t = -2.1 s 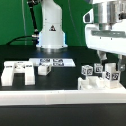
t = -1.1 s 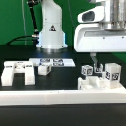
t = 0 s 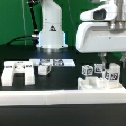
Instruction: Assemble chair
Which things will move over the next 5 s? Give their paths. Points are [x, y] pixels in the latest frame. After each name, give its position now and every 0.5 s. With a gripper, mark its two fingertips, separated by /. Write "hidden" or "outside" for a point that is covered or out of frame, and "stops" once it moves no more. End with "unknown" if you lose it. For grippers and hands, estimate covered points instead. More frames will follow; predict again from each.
gripper: [108, 68]/[118, 67] [107, 67]/[118, 68] [108, 67]/[117, 69] [109, 67]/[117, 69] [104, 66]/[125, 69] [103, 67]/outside [102, 68]/[125, 67] [105, 68]/[120, 67] [107, 68]/[118, 68] [107, 67]/[117, 69] [107, 67]/[118, 69]

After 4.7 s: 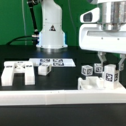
gripper: [107, 67]/[117, 69] [104, 67]/[121, 70] [101, 67]/[125, 69] [102, 70]/[125, 69] [102, 70]/[122, 68] [108, 70]/[117, 69] [106, 69]/[117, 69] [108, 68]/[118, 70] [109, 68]/[117, 70] [105, 67]/[124, 71] [103, 68]/outside

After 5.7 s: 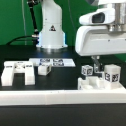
white chair leg: [112, 77] [110, 77] [108, 77] [103, 77] stops
white chair seat: [97, 86] [96, 85] [94, 85] [90, 84] stops
gripper: [102, 70]/[123, 69] [107, 70]/[117, 69] [106, 70]/[116, 69] [98, 69]/[109, 70] [90, 59]/[113, 61] [85, 56]/[109, 57] [69, 54]/[92, 55] [67, 55]/[89, 55] [47, 55]/[68, 55] [37, 53]/[57, 53] [34, 53]/[53, 53]

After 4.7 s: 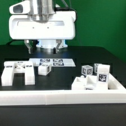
white chair backrest: [19, 72] [19, 72] [19, 72] [19, 72] [19, 72] [19, 72] [19, 72] [19, 72] [19, 72] [20, 72] [21, 72]
gripper: [34, 53]/[53, 53] [30, 54]/[49, 54] [29, 55]/[48, 55] [33, 55]/[52, 55] [32, 56]/[49, 56] [31, 60]/[48, 60] [34, 64]/[51, 64] [36, 64]/[52, 65] [37, 65]/[54, 65] [37, 65]/[54, 65] [37, 65]/[51, 65]

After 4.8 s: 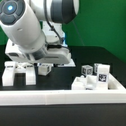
white chair backrest: [20, 72] [24, 72] [26, 73] [24, 72] [23, 72] [23, 72] [24, 72] [23, 72] [21, 72] [19, 72] [19, 72]
white chair leg: [45, 69] [46, 69] [47, 69] stops
gripper: [37, 65]/[54, 65] [40, 65]/[45, 65] [42, 64]/[42, 64] [40, 65]/[45, 65] [37, 65]/[54, 65] [37, 65]/[54, 64] [39, 66]/[57, 64] [37, 66]/[54, 64] [35, 65]/[53, 64] [35, 63]/[53, 62] [38, 63]/[56, 62]

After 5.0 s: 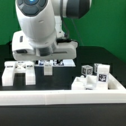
white chair leg: [48, 69] [48, 69] [49, 69] [49, 68] [50, 67] [53, 56] [54, 53] [56, 52] [61, 55] [67, 57] [73, 56]
gripper: [38, 63]/[56, 62] [41, 65]/[59, 65] [41, 69]/[58, 69] [45, 70]/[53, 70] [45, 68]/[53, 68] [48, 57]/[56, 57] [50, 49]/[59, 49] [49, 51]/[59, 51] [54, 51]/[65, 51] [67, 49]/[78, 49] [70, 50]/[81, 49]

